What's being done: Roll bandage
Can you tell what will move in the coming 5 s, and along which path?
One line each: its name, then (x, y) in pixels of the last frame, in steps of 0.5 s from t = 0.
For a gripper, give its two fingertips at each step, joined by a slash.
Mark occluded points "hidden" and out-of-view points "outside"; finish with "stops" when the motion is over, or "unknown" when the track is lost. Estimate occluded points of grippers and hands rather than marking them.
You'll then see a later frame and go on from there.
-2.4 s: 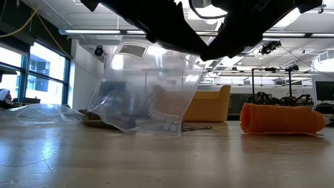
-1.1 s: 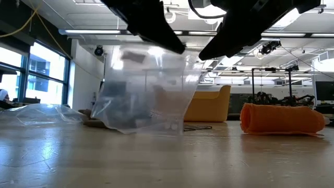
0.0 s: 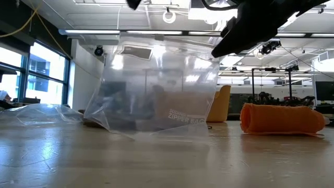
clear zipper bag: (154, 89) (167, 76) (169, 76) (168, 76) (167, 76) (166, 76) (165, 79) (165, 75) (166, 75) (163, 75) (163, 77)
robot's left gripper: outside (186, 29)/(187, 25) (166, 24)/(166, 22) (160, 25)/(159, 23) (172, 25)/(172, 18) (168, 30)/(168, 28) (164, 33)/(164, 32) (169, 31)/(169, 25) (174, 25)/(174, 20) (167, 22)/(167, 22) (154, 33)/(153, 32)
robot's right gripper: (216, 54)/(216, 54) (223, 42)/(223, 42) (223, 41)/(223, 41) (223, 41)/(223, 41) (222, 40)/(222, 40) (222, 40)/(222, 40) (221, 40)/(221, 40) (222, 40)/(222, 40) (222, 40)/(222, 40) (219, 39)/(219, 39) (218, 38)/(218, 38)

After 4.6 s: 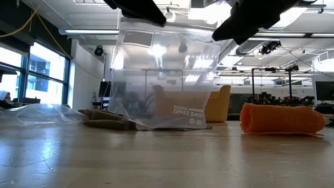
clear zipper bag: (163, 75) (163, 76) (167, 74) (173, 73) (178, 72) (179, 73) (179, 74) (181, 74) (184, 73) (188, 72) (180, 67)
robot's left gripper: (164, 24)/(164, 23) (151, 30)/(150, 30) outside (176, 27)/(177, 21) (178, 16)/(179, 10) (174, 31)/(175, 26) (166, 38)/(166, 38) (165, 30)/(165, 30) (172, 28)/(172, 28) (172, 35)/(172, 35) (177, 28)/(177, 28)
robot's right gripper: (218, 38)/(218, 38) (218, 38)/(218, 38) (217, 40)/(217, 40) (225, 32)/(225, 32) (227, 35)/(227, 35) (227, 35)/(227, 35) (226, 36)/(226, 36) (225, 33)/(225, 33) (225, 29)/(225, 29) (236, 0)/(224, 7) (205, 8)/(195, 11)

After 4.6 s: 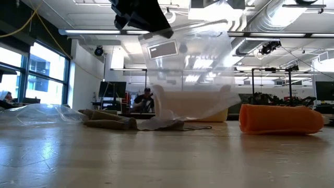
clear zipper bag: (189, 72) (177, 66) (172, 66) (177, 73) (180, 75) (181, 71) (180, 75) (173, 73) (169, 71) (175, 64) (172, 64)
robot's left gripper: (172, 35)/(172, 35) (177, 28)/(178, 28) (161, 41)/(161, 41) (161, 45)/(161, 45) (163, 39)/(163, 39) (163, 40)/(163, 40) (166, 39)/(166, 39) (172, 31)/(172, 31) (167, 32)/(167, 32) (159, 41)/(159, 41) (159, 5)/(159, 5)
robot's right gripper: outside (196, 23)/(188, 25) (188, 6)/(181, 12) (183, 43)/(176, 42) (197, 51)/(188, 52) (210, 15)/(205, 18) (189, 23)/(183, 21) (196, 53)/(188, 51) (215, 54)/(200, 56) (209, 16)/(200, 17) (281, 62)/(269, 58)

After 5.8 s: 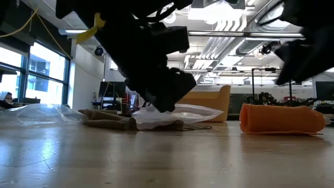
clear zipper bag: (175, 115) (181, 109) (166, 112) (168, 106) (169, 99) (170, 96) (170, 93) (174, 92) (178, 91) (173, 92) (163, 94)
robot's left gripper: (172, 107)/(172, 107) (182, 99)/(182, 99) (190, 98)/(190, 98) (181, 79)/(187, 81) (177, 61)/(188, 65) (169, 72)/(178, 77) (150, 71)/(157, 75) (151, 82)/(157, 85) (152, 83)/(152, 83) (166, 86)/(166, 86) (160, 86)/(160, 86)
robot's right gripper: (292, 81)/(276, 83) (217, 94)/(209, 90) (192, 98)/(189, 95) (190, 100)/(190, 100) (191, 101)/(191, 101) (184, 94)/(184, 94) (183, 90)/(183, 90) (183, 83)/(182, 82) (215, 65)/(205, 63) (221, 65)/(212, 56) (218, 66)/(206, 59)

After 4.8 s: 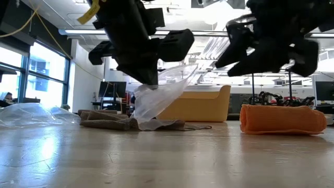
robot's left gripper: (156, 87)/(156, 87) (170, 83)/(170, 83) (170, 83)/(170, 83) (173, 68)/(173, 68) (156, 80)/(156, 80) (153, 80)/(153, 80) (152, 83)/(152, 83) (151, 84)/(151, 84) (151, 85)/(151, 85) (151, 87)/(151, 87) (154, 89)/(154, 89)
robot's right gripper: (228, 73)/(217, 66) (200, 88)/(191, 76) (196, 82)/(189, 70) (207, 100)/(196, 90) (216, 47)/(205, 46) (328, 42)/(300, 54) (309, 30)/(284, 41) (312, 54)/(281, 65) outside/(316, 88) outside/(306, 89) (317, 87)/(291, 95)

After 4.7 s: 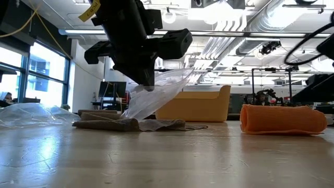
clear zipper bag: (157, 94) (158, 95) (163, 97) (174, 93) (185, 86) (188, 88) (184, 96) (195, 78) (204, 71) (213, 74) (223, 89)
orange bandage roll: (283, 120) (283, 120) (282, 120) (282, 101) (286, 55) (272, 47) (247, 64) (245, 73) (231, 74) (216, 81) (220, 103)
robot's left gripper: (151, 88)/(152, 88) (155, 90)/(155, 90) (161, 92)/(161, 92) (174, 90)/(174, 90) (174, 80)/(174, 80) (201, 84)/(201, 84) (211, 69)/(211, 69) (229, 58)/(229, 58) (238, 57)/(238, 57) (251, 43)/(251, 43) (245, 46)/(245, 46)
robot's right gripper: (313, 91)/(293, 98) (309, 97)/(285, 100) (316, 113)/(286, 114) (312, 130)/(294, 128) (312, 89)/(309, 89) (300, 30)/(297, 31) (269, 72)/(268, 72) (279, 75)/(278, 76) (250, 75)/(250, 76) (237, 77)/(235, 80) (258, 60)/(250, 71)

